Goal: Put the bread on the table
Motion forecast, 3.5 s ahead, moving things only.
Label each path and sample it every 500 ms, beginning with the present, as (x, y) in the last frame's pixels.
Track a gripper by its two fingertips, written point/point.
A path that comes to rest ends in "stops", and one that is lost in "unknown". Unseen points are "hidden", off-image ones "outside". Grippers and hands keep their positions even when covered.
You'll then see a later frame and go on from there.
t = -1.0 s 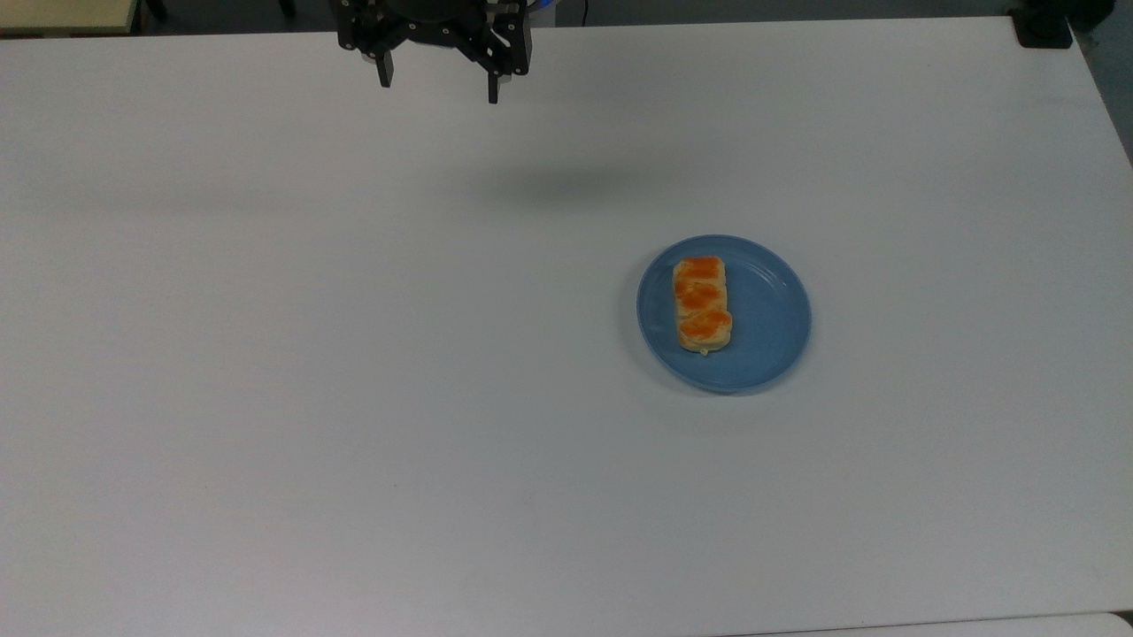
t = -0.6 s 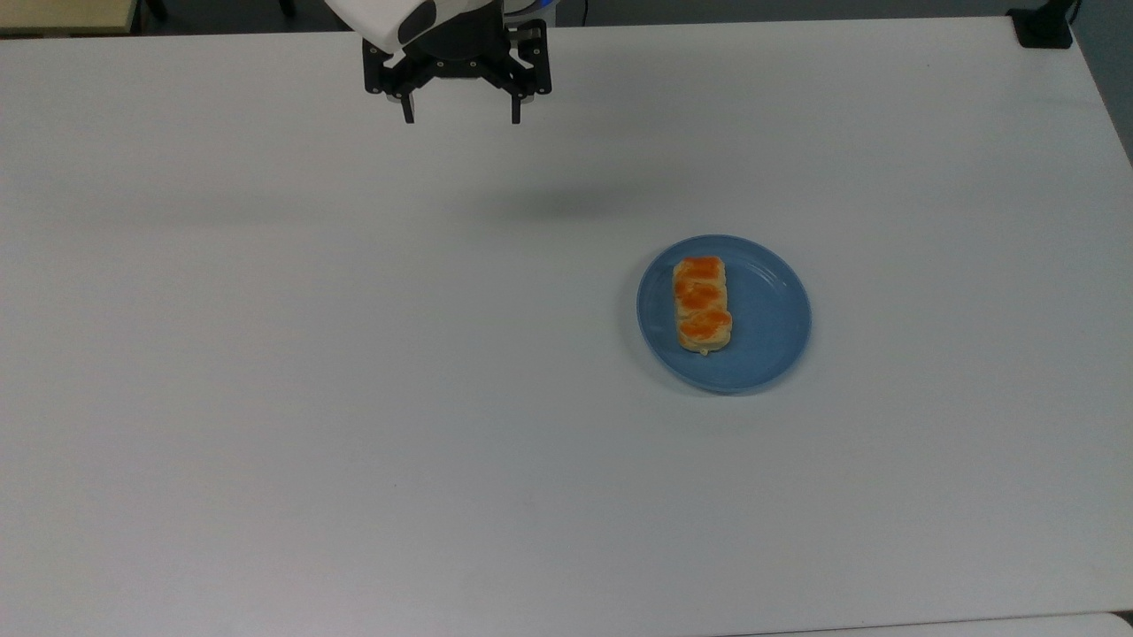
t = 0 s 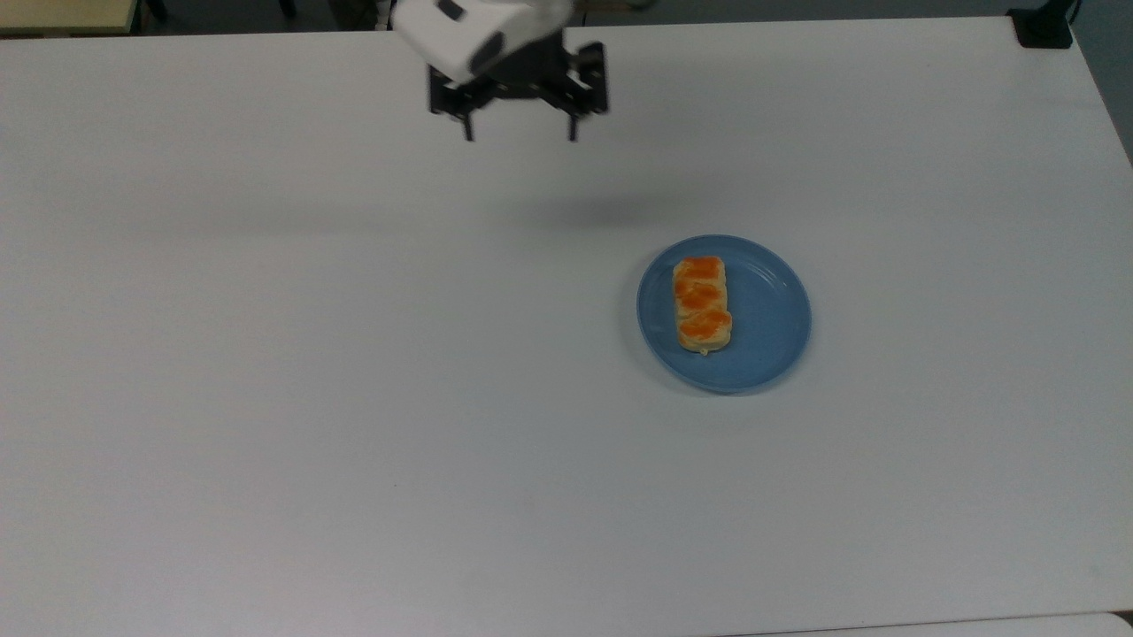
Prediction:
golden bread roll: (703, 304) (703, 304) (700, 305) (685, 306) (569, 303) (418, 313) (399, 318) (398, 318)
gripper: (480, 134)/(573, 136) (628, 230)/(711, 237) (664, 293)/(737, 302) (690, 306)/(716, 309) (575, 293)/(604, 293) (388, 303)/(423, 304) (357, 312)/(437, 317) (382, 126)/(476, 134)

